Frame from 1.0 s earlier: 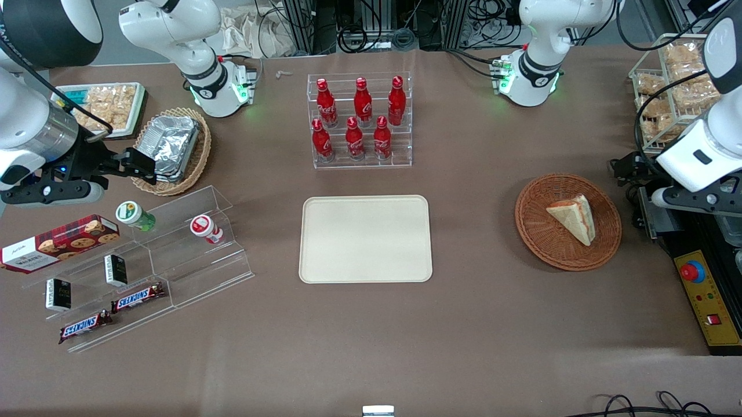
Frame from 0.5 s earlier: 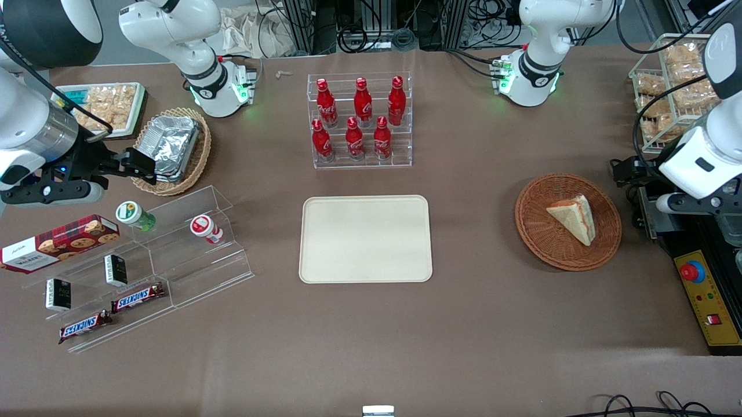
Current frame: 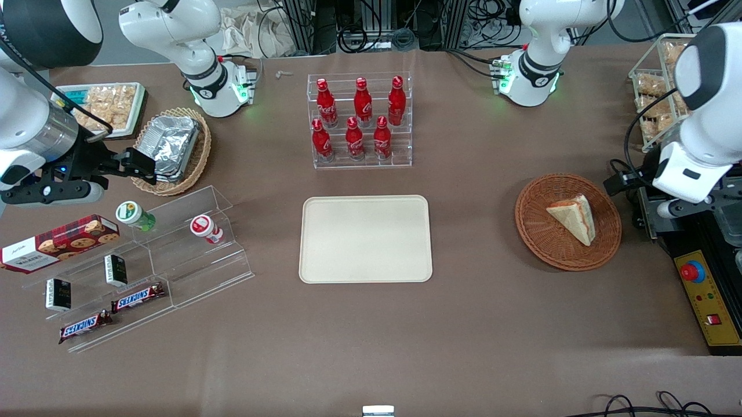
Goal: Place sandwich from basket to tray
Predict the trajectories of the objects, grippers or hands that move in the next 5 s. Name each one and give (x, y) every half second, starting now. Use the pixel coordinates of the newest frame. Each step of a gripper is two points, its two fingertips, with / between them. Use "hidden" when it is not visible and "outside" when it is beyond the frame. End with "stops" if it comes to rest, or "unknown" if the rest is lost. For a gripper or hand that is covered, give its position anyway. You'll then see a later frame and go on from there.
triangular sandwich: (574, 218) (574, 218) (574, 218) (574, 218) (574, 218) (575, 218) (580, 218) (596, 208) (585, 191) (533, 193) (468, 215)
gripper: (611, 193)/(653, 182) (604, 197)/(633, 179) (590, 199)/(615, 180) (579, 208)/(599, 186) (575, 213)/(595, 191) (570, 218)/(589, 197) (571, 219)/(581, 206) (597, 208)/(603, 201) (598, 182)/(606, 177) (528, 173)/(537, 171) (455, 196)/(463, 194)

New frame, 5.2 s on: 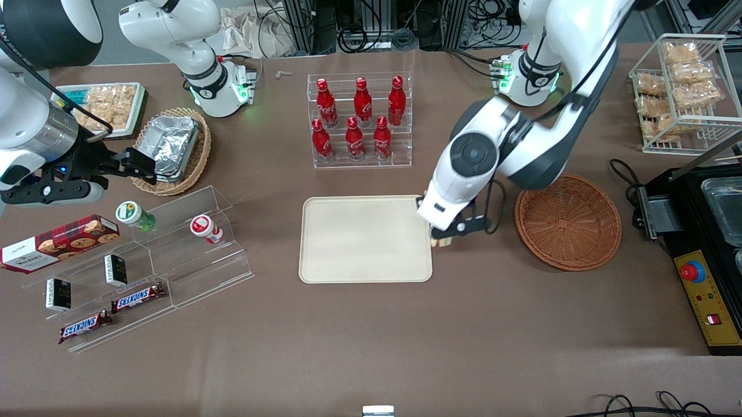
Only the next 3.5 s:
triangular sandwich: (442, 224) (420, 237) (413, 237) stops
gripper: (436, 210)/(443, 209) (417, 228)/(424, 227) (409, 229)/(417, 227) (399, 236)/(426, 227) (414, 241)/(446, 227) (479, 233)/(517, 221) (576, 192)/(620, 189) (621, 174)/(669, 176)

